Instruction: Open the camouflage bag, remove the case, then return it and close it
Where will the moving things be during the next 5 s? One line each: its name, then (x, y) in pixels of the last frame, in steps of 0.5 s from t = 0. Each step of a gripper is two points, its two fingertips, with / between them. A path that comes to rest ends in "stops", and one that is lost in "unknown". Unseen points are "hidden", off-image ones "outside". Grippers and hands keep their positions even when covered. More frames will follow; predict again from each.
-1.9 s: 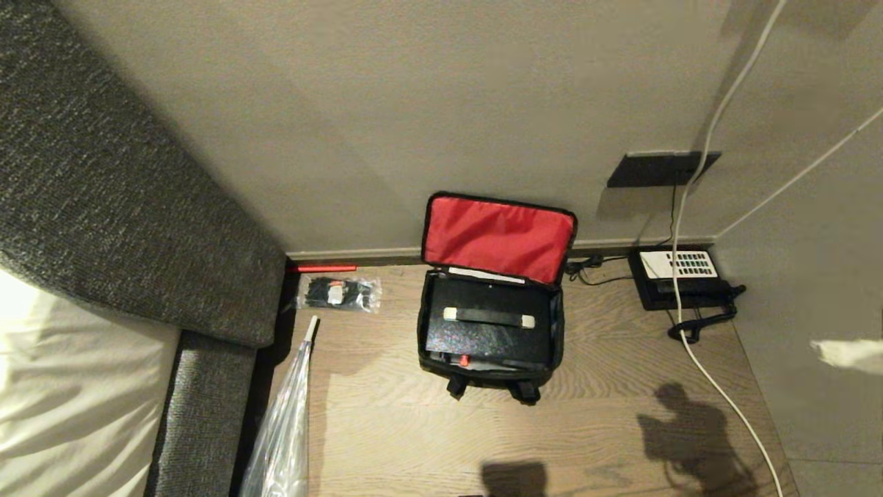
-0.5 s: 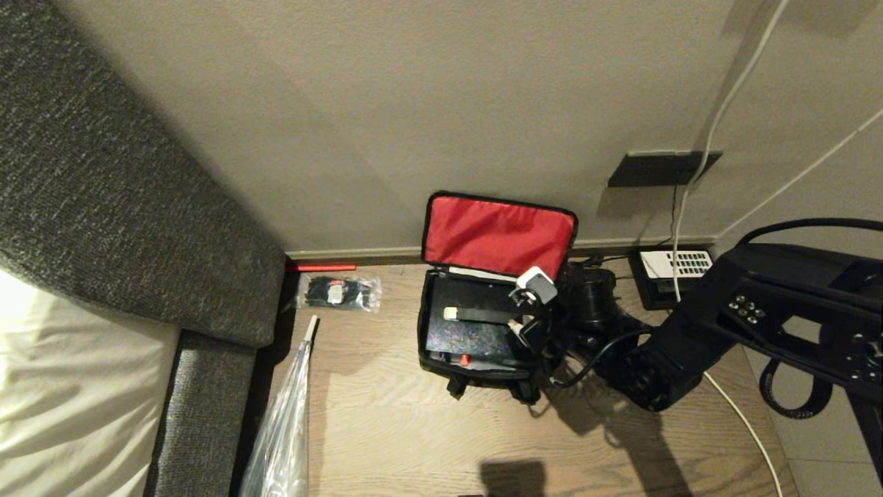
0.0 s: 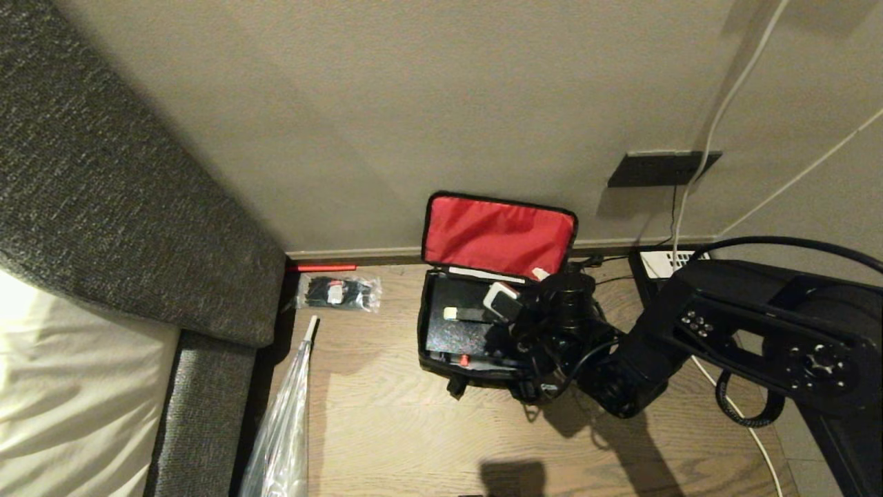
robot's right gripper: (508, 309)/(535, 266) (490, 312)/(514, 268) (493, 321)/(511, 276) (497, 320)/(514, 277) (498, 322)/(514, 279) (498, 316)/(515, 274) (508, 321)/(525, 274) stops

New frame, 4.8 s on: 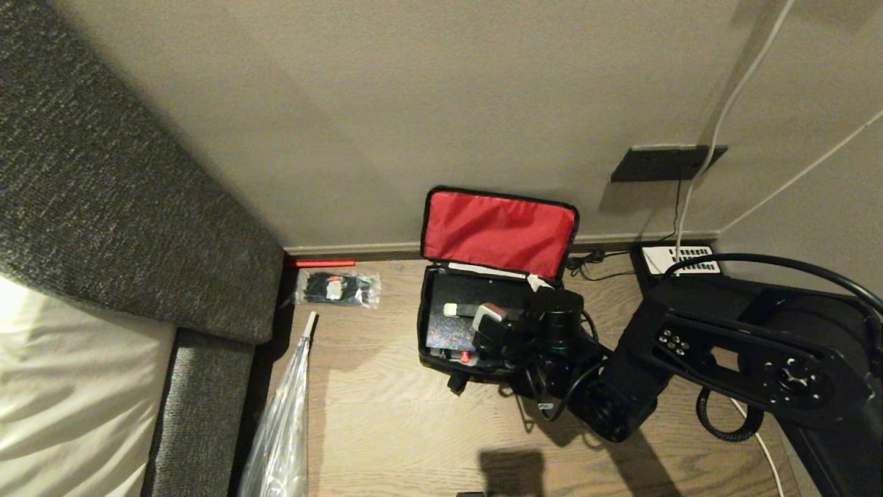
camouflage bag with red-lined lid: (495, 293) (497, 282) (498, 276) (498, 276) (498, 275) (497, 274) (497, 270) (495, 266) stops
black case with handle: (490, 322) (491, 314) (491, 309) (491, 309) (492, 308) (492, 306) (494, 301) (496, 297) stops
robot's right gripper: (509, 320)/(529, 273) (509, 320)/(529, 272) (507, 312)/(528, 266) (499, 309)/(516, 264) (496, 304)/(511, 260) (498, 294)/(512, 252) (501, 279)/(516, 239) (500, 274)/(517, 235) (496, 267)/(515, 231) (496, 265)/(515, 229) (500, 259)/(509, 241)

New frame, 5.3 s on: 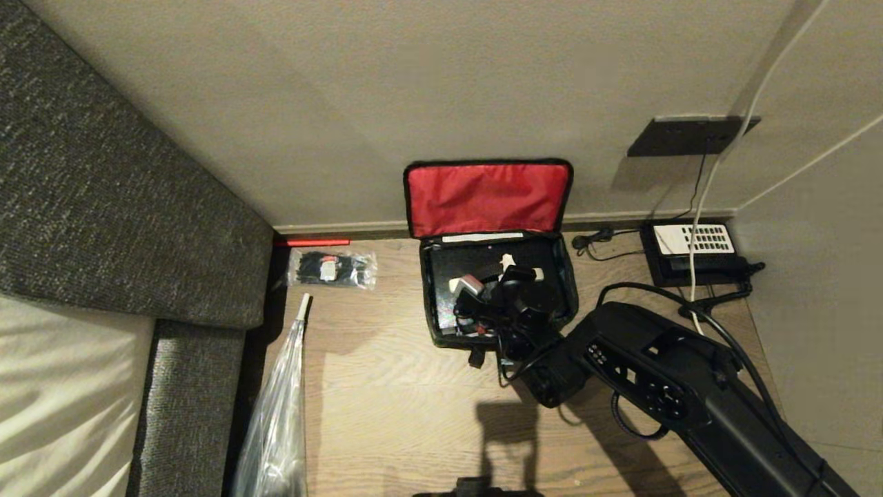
black case with handle: (499, 290) (500, 289) (495, 280) (495, 273) (515, 272) (564, 262) (639, 258) (669, 269) (666, 282) (655, 294) (644, 306)
robot's right gripper: (504, 250)/(506, 247) (502, 254)/(504, 251) (496, 232)/(499, 229) (495, 220)/(497, 217) (525, 212)/(528, 208) (589, 200)/(593, 195) (689, 197)/(694, 192) (753, 213)/(759, 208) (739, 244)/(744, 240) (697, 262)/(701, 259) (674, 279)/(678, 275)

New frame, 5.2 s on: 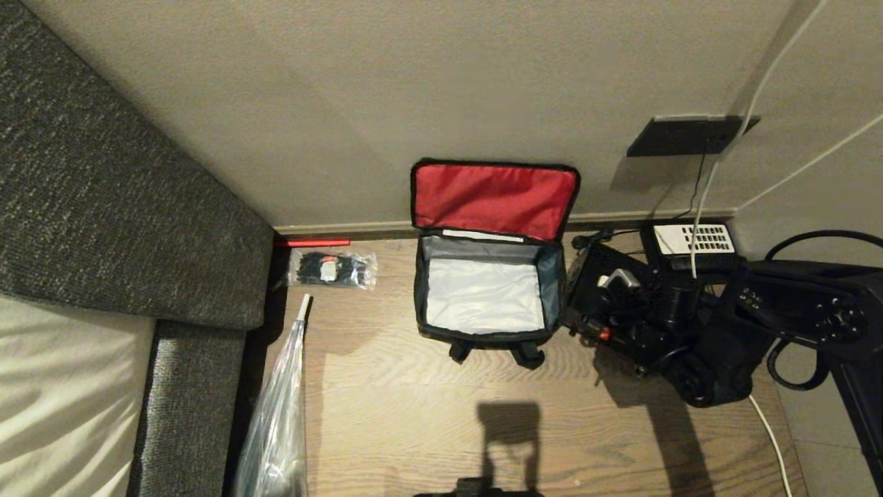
robot's right gripper: (666, 292)/(680, 280) (678, 302)/(696, 283) (764, 290)/(765, 288) outside outside outside outside stops

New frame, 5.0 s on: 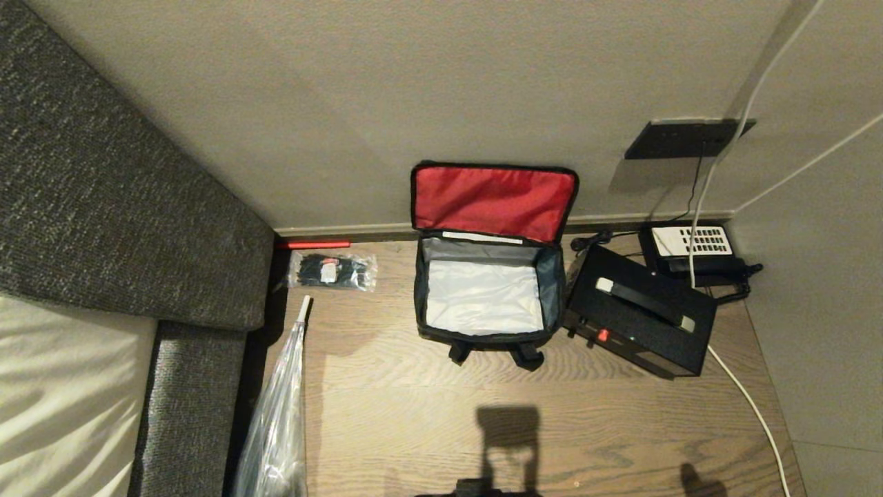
robot's right gripper: outside outside outside outside outside outside (684, 291)/(685, 291) (641, 324)/(669, 319) (645, 330)/(683, 300) (669, 311)/(705, 269) (657, 306)/(694, 266)

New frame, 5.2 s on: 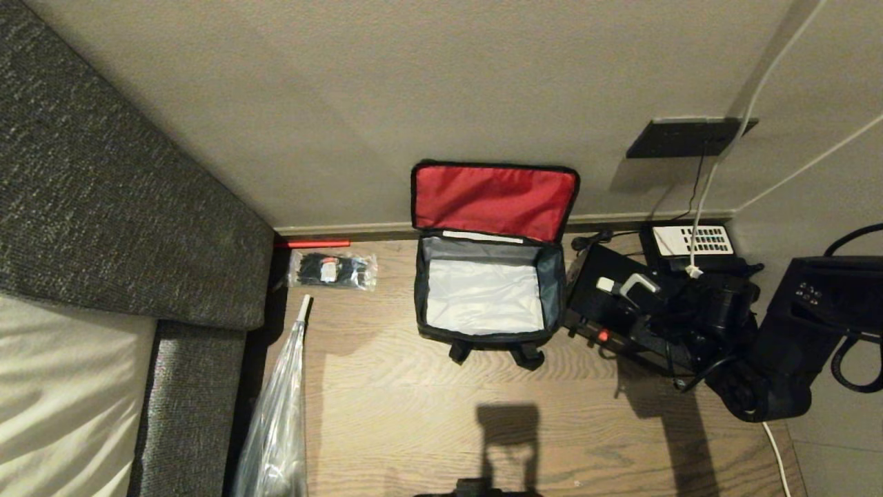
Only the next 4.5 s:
robot's right gripper: (653, 305)/(690, 264) (654, 305)/(690, 265) (650, 308)/(684, 269) (650, 311)/(684, 271) (652, 309)/(686, 268) (648, 313)/(679, 272) (643, 297)/(677, 259) (645, 291)/(681, 255) (651, 298)/(679, 267) (663, 291)/(668, 285)

